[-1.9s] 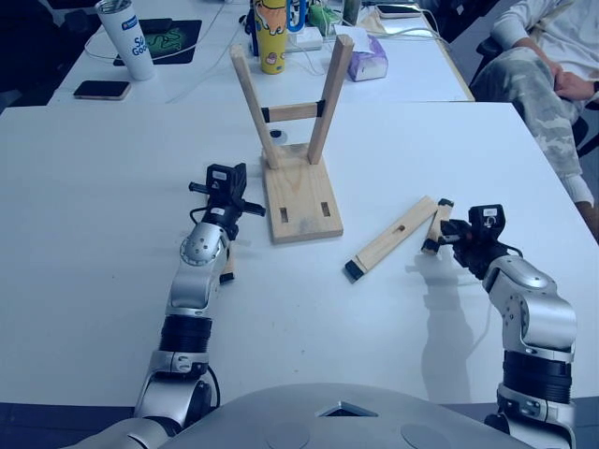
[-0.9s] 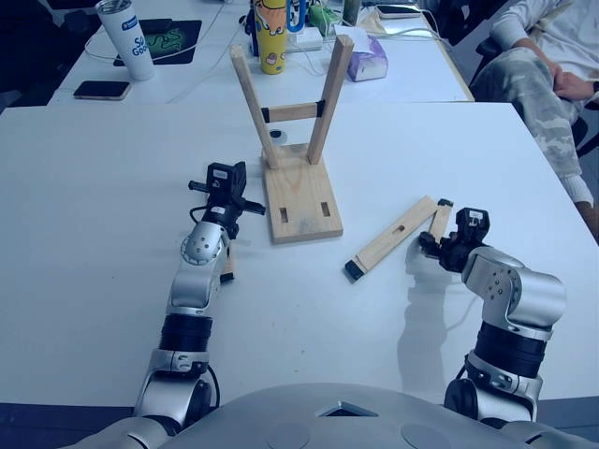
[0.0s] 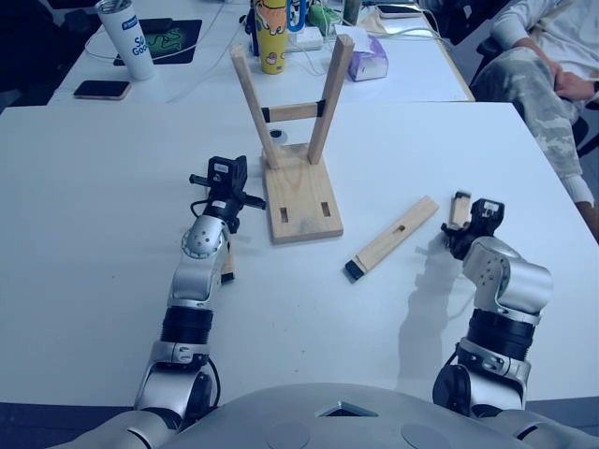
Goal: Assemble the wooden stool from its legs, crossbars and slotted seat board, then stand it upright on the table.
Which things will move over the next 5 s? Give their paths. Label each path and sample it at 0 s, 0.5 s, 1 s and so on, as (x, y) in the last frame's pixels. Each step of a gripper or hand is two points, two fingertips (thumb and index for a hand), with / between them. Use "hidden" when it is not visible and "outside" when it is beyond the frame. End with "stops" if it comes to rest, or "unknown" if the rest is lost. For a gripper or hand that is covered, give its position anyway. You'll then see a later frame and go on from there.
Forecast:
short wooden crossbar with black ends: (458, 219) (381, 103) (354, 137) (327, 170) (326, 175) (324, 172) (312, 174) (276, 176) (235, 178) (195, 180) (193, 189)
left gripper: (237, 158)/(244, 156) (282, 146)/(286, 144) (300, 148)/(307, 145) (319, 150)/(327, 147) (305, 145)/(317, 146) (300, 139)/(313, 140) (285, 139)/(298, 141) (246, 141)/(260, 143) (202, 144)/(215, 145) (158, 146)/(171, 148) (155, 159)/(168, 160)
right gripper: (445, 231)/(468, 227) (378, 128)/(399, 120) (355, 159)/(372, 146) (332, 190)/(345, 173) (331, 194)/(344, 178) (330, 192)/(343, 176) (334, 162)/(349, 144) (351, 156)/(363, 143) (371, 159)/(379, 151) (390, 162)/(394, 160) (384, 163)/(388, 162)
hand on the right: (563, 76)/(556, 92) (567, 78)/(560, 94) (566, 82)/(563, 97) (564, 86)/(567, 100) (589, 130)/(584, 144) (593, 138)/(588, 152) stops

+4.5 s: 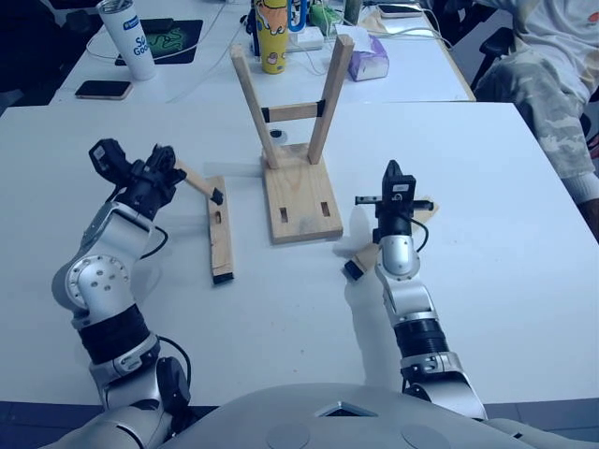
short wooden crossbar with black ends: (195, 180) (193, 189) (191, 198) (190, 205) (190, 203) (192, 202) (193, 201) (194, 201) (193, 204) (194, 204) (196, 199)
slotted wooden leg with black tip: (220, 229) (220, 229) (220, 229) (220, 229) (220, 229) (218, 229) (217, 229) (214, 230) (207, 230) stops
left gripper: (158, 146)/(171, 148) (155, 159)/(168, 160) (151, 172)/(164, 172) (148, 182)/(161, 181) (149, 179)/(162, 177) (156, 176)/(169, 176) (163, 174)/(175, 174) (170, 174)/(181, 175) (175, 178)/(186, 179) (178, 164)/(191, 166) (179, 123)/(197, 126)
right gripper: (390, 162)/(394, 160) (384, 163)/(388, 162) (378, 165)/(382, 163) (373, 166)/(377, 165) stops

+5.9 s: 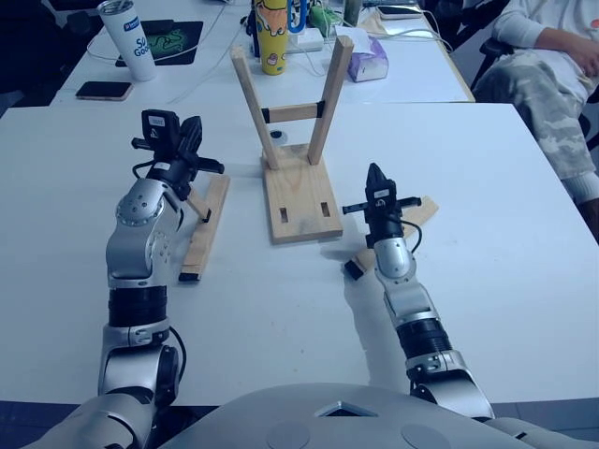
short wooden crossbar with black ends: (196, 199) (196, 199) (196, 199) (196, 199) (197, 198) (205, 194) (200, 146) (191, 114) (164, 28) (214, 7) (268, 15)
slotted wooden leg with black tip: (205, 228) (205, 228) (205, 228) (205, 228) (210, 227) (216, 217) (208, 180) (205, 152) (185, 62) (239, 41) (296, 54)
left gripper: (190, 118)/(198, 117) (114, 105)/(125, 104) (129, 176)/(148, 179) (170, 214)/(192, 225) (194, 238)/(218, 250) (190, 233)/(210, 244) (181, 192)/(202, 206) (175, 165)/(198, 180) (153, 91)/(186, 105) (197, 73)/(228, 94) (243, 82)/(272, 109)
right gripper: (372, 164)/(375, 163) (372, 163)/(375, 162) (376, 162)/(379, 162) (379, 163)/(382, 163) (378, 164)/(382, 164) (377, 166)/(381, 166) (386, 145)/(391, 145) (399, 122)/(407, 124) (403, 94)/(411, 100) (379, 48)/(387, 63) (363, 16)/(370, 41)

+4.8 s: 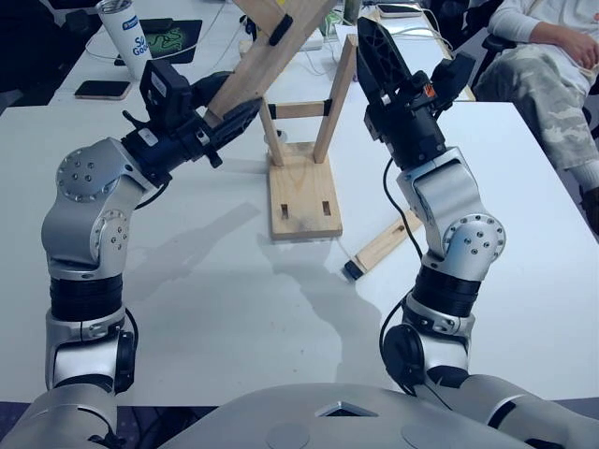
wooden stool seat with two legs attached: (302, 159) (302, 159) (302, 159) (302, 159) (302, 159) (302, 159) (302, 159) (302, 159) (303, 159) (308, 156) (316, 151)
short wooden crossbar with black ends: (257, 7) (274, 32) (275, 54) (287, 67) (312, 78) (320, 128) (328, 155) (335, 156) (338, 160) (337, 164) (327, 167)
slotted wooden leg with black tip: (284, 42) (303, 69) (311, 83) (326, 93) (348, 106) (363, 134) (377, 151) (384, 157) (386, 164) (386, 162) (376, 152)
left gripper: (233, 73)/(261, 99) (250, 95)/(277, 123) (256, 108)/(280, 138) (246, 115)/(267, 141) (226, 120)/(247, 141) (206, 141)/(218, 147) (190, 144)/(195, 143) (184, 139)/(189, 137) (183, 140)/(188, 138) (181, 137)/(186, 135) (180, 135)/(185, 133)
right gripper: (360, 18)/(369, 39) (363, 11)/(368, 46) (363, 14)/(368, 49) (373, 32)/(380, 57) (390, 57)/(398, 71) (387, 93)/(406, 100) (392, 112)/(416, 120) (403, 121)/(425, 131) (408, 133)/(430, 142) (402, 132)/(426, 140) (379, 124)/(408, 127)

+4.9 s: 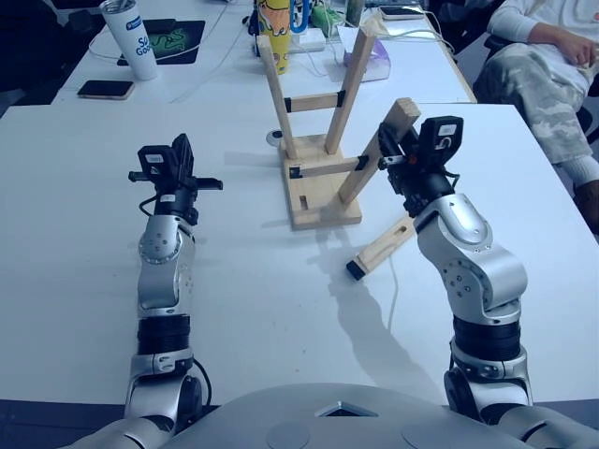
wooden stool seat with two legs attached: (318, 151) (305, 152) stops
slotted wooden leg with black tip: (391, 238) (391, 238) (391, 238) (391, 238) (391, 238) (391, 238) (411, 238) (412, 219) (408, 168) (396, 88) (384, 7)
left gripper: (180, 136)/(184, 134) (182, 131)/(186, 129) (184, 132)/(188, 130) (184, 134)/(188, 132) (183, 134)/(187, 132) (190, 163)/(195, 161) (194, 182)/(199, 180) (196, 179)/(201, 177) (198, 155)/(207, 154) (199, 100)/(217, 103) (200, 46)/(226, 51)
right gripper: (382, 123)/(410, 127) (369, 124)/(401, 126) (457, 136)/(474, 131) (422, 197)/(435, 195) (402, 217)/(427, 210) (405, 215)/(427, 217) (408, 204)/(431, 204) (404, 181)/(428, 181) (407, 162)/(431, 161) outside outside

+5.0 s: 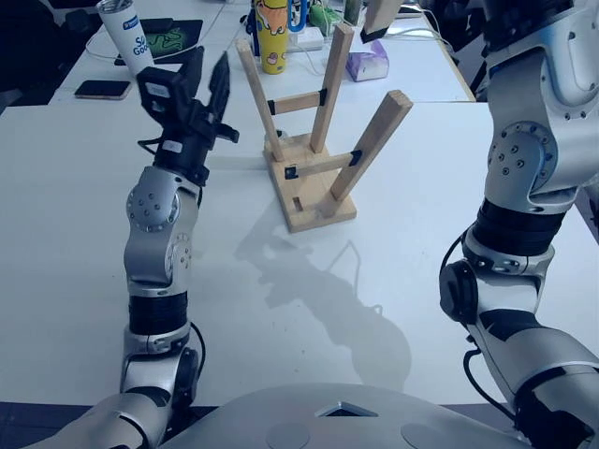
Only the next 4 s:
slotted wooden leg with black tip: (384, 7) (341, 22) (298, 37) (295, 44) (288, 49) (284, 50) (283, 53) (285, 58) (288, 64)
left gripper: (200, 46)/(226, 51) (228, 30)/(270, 59) (256, 15)/(314, 67) (262, 25)/(296, 62) (269, 47)/(293, 64) (265, 45)/(287, 64) (265, 48)/(288, 66) (264, 43)/(290, 65) (262, 33)/(290, 61)
right gripper: outside outside (263, 5)/(311, 0) (263, 12)/(310, 0) (262, 19)/(305, 0) (254, 24)/(309, 0) (260, 18)/(305, 0) (263, 17)/(302, 0) (264, 23)/(300, 0)

